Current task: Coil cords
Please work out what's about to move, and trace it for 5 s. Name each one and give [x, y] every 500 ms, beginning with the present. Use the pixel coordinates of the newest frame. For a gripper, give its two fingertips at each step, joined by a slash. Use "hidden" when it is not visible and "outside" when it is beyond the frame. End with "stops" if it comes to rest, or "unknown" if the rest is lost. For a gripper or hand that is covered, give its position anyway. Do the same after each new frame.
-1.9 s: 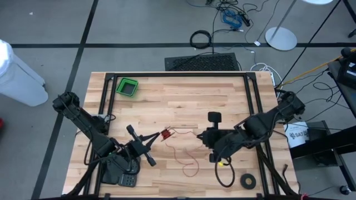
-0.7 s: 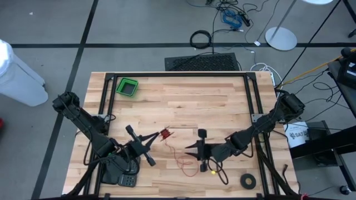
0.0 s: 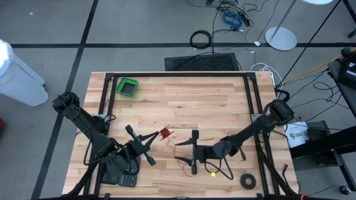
thin red cord: [181, 158] [181, 158] [181, 158] [181, 158] [181, 158] [180, 158] [178, 158] [179, 157] [184, 153] stops
robot's right gripper: [174, 156]/[175, 145] [163, 147]/[165, 137] [161, 145]/[162, 142] [162, 144]/[162, 143] [162, 146]/[162, 142] [162, 145]/[162, 144] [159, 152]/[159, 152] [162, 152]/[162, 152] [184, 135]/[184, 135] [197, 128]/[197, 128] [187, 141]/[187, 141]

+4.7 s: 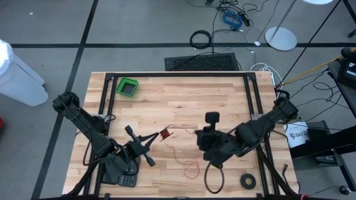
thin red cord: [186, 152] [185, 154] [184, 157] stops
robot's left gripper: [158, 133]/[159, 133] [158, 133]/[159, 133] [159, 133]/[159, 133] [159, 132]/[159, 132] [160, 131]/[160, 131] [160, 131]/[160, 131] [160, 131]/[160, 131] [161, 132]/[161, 132] [161, 132]/[161, 132] [165, 130]/[165, 130] [163, 138]/[163, 139]
robot's right gripper: [196, 131]/[196, 131] [181, 144]/[181, 144] [178, 142]/[178, 142] [178, 142]/[178, 140] [174, 151]/[175, 144] [172, 143]/[174, 135] [169, 143]/[171, 135] [168, 139]/[170, 134] [168, 137]/[169, 136] [163, 150]/[163, 150] [175, 154]/[175, 154]

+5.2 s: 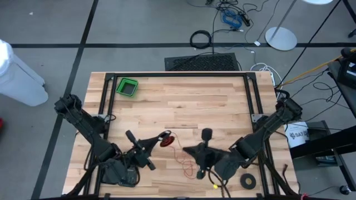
red wire spool: [166, 138] [162, 133] [164, 136] [166, 133] [168, 133] [169, 133] [170, 134] [171, 134] [174, 133] [174, 132] [169, 133]
robot's left gripper: [159, 138]/[159, 138] [155, 133]/[155, 133] [157, 135]/[157, 135] [159, 132]/[159, 132] [161, 132]/[161, 132] [162, 133]/[162, 133] [164, 133]/[164, 134] [164, 133]/[164, 134] [168, 132]/[168, 132] [167, 129]/[167, 130] [163, 135]/[163, 135]
robot's right gripper: [184, 148]/[184, 148] [188, 132]/[188, 132] [179, 130]/[179, 130] [179, 141]/[180, 139] [177, 144]/[177, 139] [176, 143]/[177, 137] [175, 142]/[177, 137] [175, 139]/[175, 138] [171, 139]/[171, 139] [169, 147]/[169, 147] [176, 147]/[176, 147]

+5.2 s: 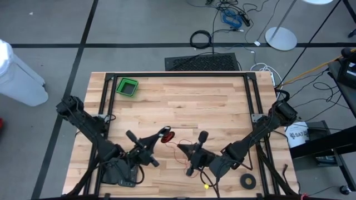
robot's right gripper: [178, 145]/[178, 145] [183, 135]/[183, 135] [175, 128]/[175, 128] [166, 138]/[166, 137] [172, 143]/[175, 137] [166, 141]/[168, 133] [166, 137]/[166, 135] [165, 142]/[165, 142] [167, 150]/[167, 150] [181, 146]/[181, 146] [189, 135]/[189, 135]

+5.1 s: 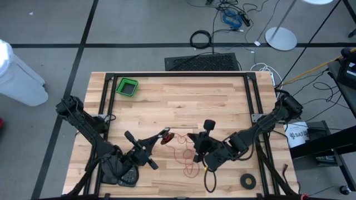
robot's right gripper: [188, 133]/[188, 133] [181, 133]/[181, 133] [181, 139]/[182, 137] [179, 149]/[180, 141] [172, 154]/[172, 144] [161, 151]/[163, 142] [164, 149]/[164, 147] [163, 153]/[163, 153] [170, 159]/[170, 159] [182, 152]/[182, 152] [180, 140]/[180, 140]

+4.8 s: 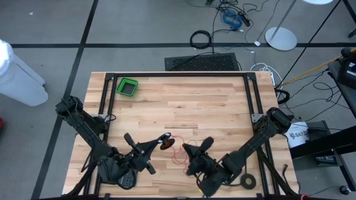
robot's right gripper: [184, 143]/[184, 143] [176, 136]/[176, 136] [175, 137]/[175, 136] [178, 152]/[178, 149] [168, 153]/[169, 146] [164, 151]/[165, 143] [162, 149]/[163, 144] [165, 148]/[165, 148] [166, 156]/[166, 156] [179, 155]/[179, 155] [180, 140]/[180, 140]

